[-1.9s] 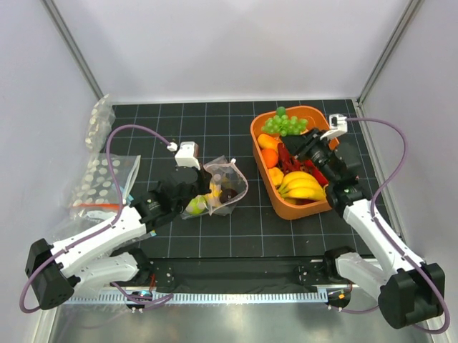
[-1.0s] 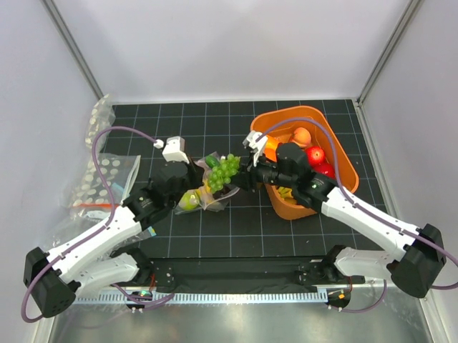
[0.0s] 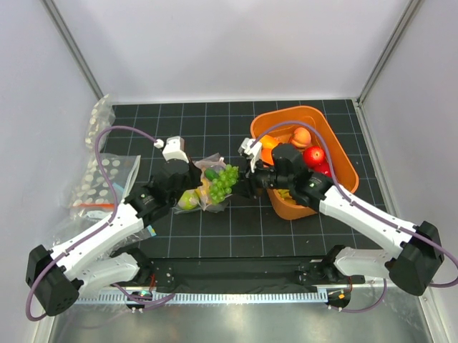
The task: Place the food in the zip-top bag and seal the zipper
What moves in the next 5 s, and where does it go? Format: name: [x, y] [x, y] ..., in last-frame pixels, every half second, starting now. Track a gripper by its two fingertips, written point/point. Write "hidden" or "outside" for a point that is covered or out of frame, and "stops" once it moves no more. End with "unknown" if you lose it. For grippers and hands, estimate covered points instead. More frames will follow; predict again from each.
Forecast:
green grape bunch: [223, 183] [220, 186] [225, 175] [218, 182] [212, 188] [213, 188] [213, 188] [215, 188] [225, 190] [235, 192] [243, 195]
clear zip-top bag with pink zipper: [206, 186] [206, 186] [208, 185] [212, 184] [217, 182] [219, 180] [220, 178] [223, 176] [233, 181] [243, 185] [252, 190]
robot's left gripper: [199, 170]/[199, 169] [207, 170]/[207, 170] [215, 173]/[215, 173] [229, 161]/[229, 161] [230, 160]/[230, 160] [221, 151]/[221, 151] [217, 153]/[217, 153] [221, 157]/[221, 157] [209, 161]/[233, 161] [209, 164]/[231, 165] [224, 166]/[241, 173]
robot's right gripper: [230, 190]/[233, 185] [227, 190]/[231, 186] [232, 180]/[237, 177] [223, 188]/[228, 184] [220, 184]/[235, 173] [239, 170]/[254, 161] [244, 174]/[254, 172] [224, 163]/[224, 163] [240, 170]/[240, 170] [253, 176]/[264, 169] [262, 169]/[282, 162]

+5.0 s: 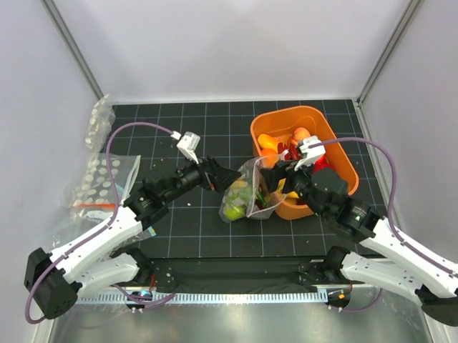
green grape bunch: [243, 195] [247, 196] [249, 196] hidden [248, 194] [227, 207] [213, 218] [213, 234] [222, 238] [223, 231] [227, 214]
clear zip-top bag with pink zipper: [252, 189] [254, 194] [255, 194] [254, 197] [246, 194] [229, 201] [218, 208] [219, 227] [224, 236] [232, 229] [241, 216]
robot's left gripper: [224, 166]/[241, 173] [236, 175]/[254, 191] [244, 179]/[263, 196] [257, 184]/[267, 192] [245, 181]/[245, 181] [225, 182]/[225, 182] [211, 189]/[211, 189] [213, 210]/[213, 210] [222, 218]/[222, 218] [214, 199]/[217, 203] [205, 160]/[227, 182]
robot's right gripper: [262, 169]/[282, 162] [253, 167]/[277, 163] [266, 158]/[290, 158] [263, 159]/[287, 160] [268, 159]/[293, 158] [266, 165]/[288, 159] [250, 196]/[261, 177] [240, 224]/[241, 201] [240, 224]/[239, 210] [242, 212]/[242, 212] [247, 190]/[247, 190]

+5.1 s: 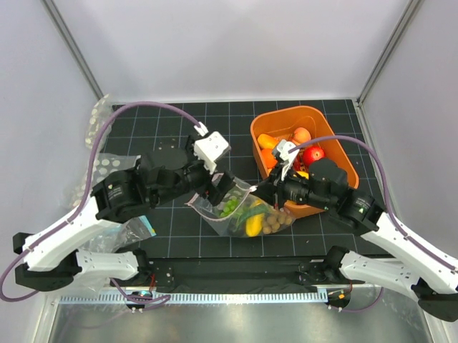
green grape bunch: [229, 208] [229, 211] [230, 213] [233, 214] [238, 214] [233, 217] [216, 224] [217, 236] [219, 247] [220, 233] [226, 220]
clear zip-top bag with pink zipper: [243, 211] [243, 213] [244, 214] [246, 215] [249, 215] [243, 216] [226, 220] [225, 230] [225, 238] [233, 228] [246, 218]
robot's left gripper: [216, 159]/[236, 183] [234, 171]/[241, 201] [260, 177]/[265, 201] [256, 177]/[261, 195] [257, 180]/[260, 191] [257, 184]/[257, 184] [243, 190]/[243, 190] [244, 205]/[244, 205] [245, 205]/[245, 205] [233, 194]/[233, 194] [224, 194]/[224, 194]
robot's right gripper: [250, 190]/[250, 190] [251, 191]/[251, 191] [250, 192]/[250, 192] [252, 191]/[252, 191] [252, 191]/[252, 191] [253, 192]/[254, 191] [252, 206]/[257, 189] [246, 210]/[251, 187] [240, 204]/[240, 204] [250, 195]/[250, 195] [258, 187]/[258, 187]

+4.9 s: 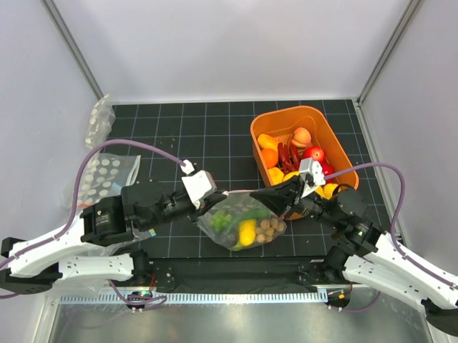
green grape bunch: [220, 222] [244, 215] [262, 215] [260, 207] [261, 205] [261, 204] [261, 201] [260, 200] [261, 201] [262, 200] [264, 202]
clear zip-top bag with pink zipper: [240, 220] [263, 213] [277, 211] [278, 208] stops
robot's left gripper: [226, 193]/[226, 194] [221, 195]/[221, 195] [223, 195]/[224, 195] [225, 182]/[238, 205] [246, 171]/[255, 196] [243, 160]/[253, 181] [258, 166]/[259, 171] [252, 162]/[255, 174] [243, 158]/[248, 179] [215, 151]/[224, 170] [223, 155]/[229, 171]
robot's right gripper: [252, 190]/[252, 190] [285, 172]/[285, 172] [306, 170]/[306, 170] [295, 170]/[295, 170] [294, 172]/[294, 172] [294, 173]/[294, 173] [293, 173]/[293, 173] [293, 173]/[293, 173] [292, 174]/[292, 174] [297, 174]/[297, 174] [300, 174]/[300, 174]

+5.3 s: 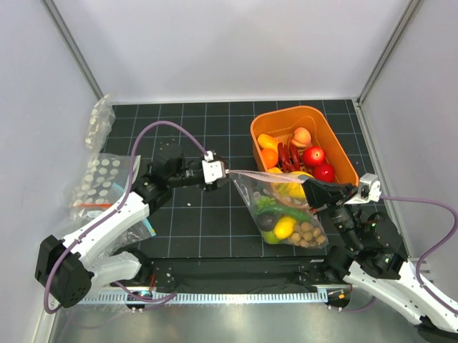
green grape bunch: [266, 204] [265, 202] [263, 200] [256, 198] [248, 198] [228, 193] [234, 200] [238, 206] [244, 209] stops
clear zip-top bag with pink zipper: [281, 208] [281, 209] [281, 210] [274, 208] [266, 207] [246, 200] [248, 207] [251, 213] [260, 217] stops
robot's left gripper: [230, 163]/[233, 180] [231, 176]/[238, 193] [239, 174]/[244, 189] [239, 169]/[242, 178] [241, 174]/[241, 174] [241, 174]/[241, 174] [236, 188]/[236, 188] [229, 187]/[235, 195] [216, 186]/[226, 204] [223, 182]/[232, 199] [230, 190]/[230, 190]
robot's right gripper: [300, 174]/[300, 174] [300, 174]/[300, 174] [300, 175]/[300, 175] [302, 174]/[302, 174] [300, 176]/[304, 174] [268, 183]/[283, 163] [236, 194]/[247, 174] [241, 190]/[241, 190] [253, 189]/[254, 189] [254, 194]/[254, 194] [255, 199]/[255, 198]

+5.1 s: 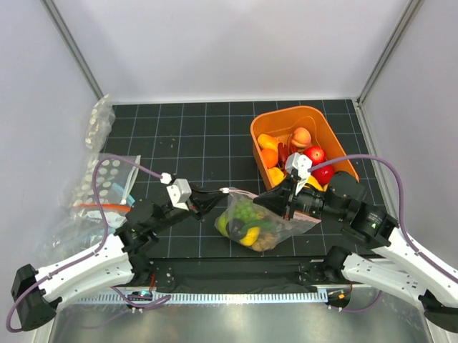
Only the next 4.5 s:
green grape bunch: [245, 212] [242, 212] [238, 212] [240, 212] [239, 213] [239, 215] [234, 217] [223, 211] [215, 202] [210, 198]
clear zip-top bag with pink zipper: [260, 220] [256, 218] [253, 217] [255, 219] [255, 221] [250, 222] [241, 223] [231, 216] [225, 209] [218, 205]
robot's left gripper: [228, 190]/[228, 190] [228, 190]/[228, 190] [227, 191]/[227, 191] [228, 193]/[228, 193] [226, 188]/[232, 202] [235, 199]/[235, 199] [227, 192]/[227, 192] [213, 182]/[213, 182] [194, 173]/[194, 173] [186, 171]/[186, 171]
robot's right gripper: [254, 199]/[254, 198] [243, 203]/[248, 186] [230, 198]/[235, 179] [222, 193]/[224, 183] [224, 190]/[225, 188] [222, 196]/[223, 194] [228, 193]/[229, 191] [237, 190]/[237, 188] [242, 189]/[243, 187] [243, 190]/[244, 188]

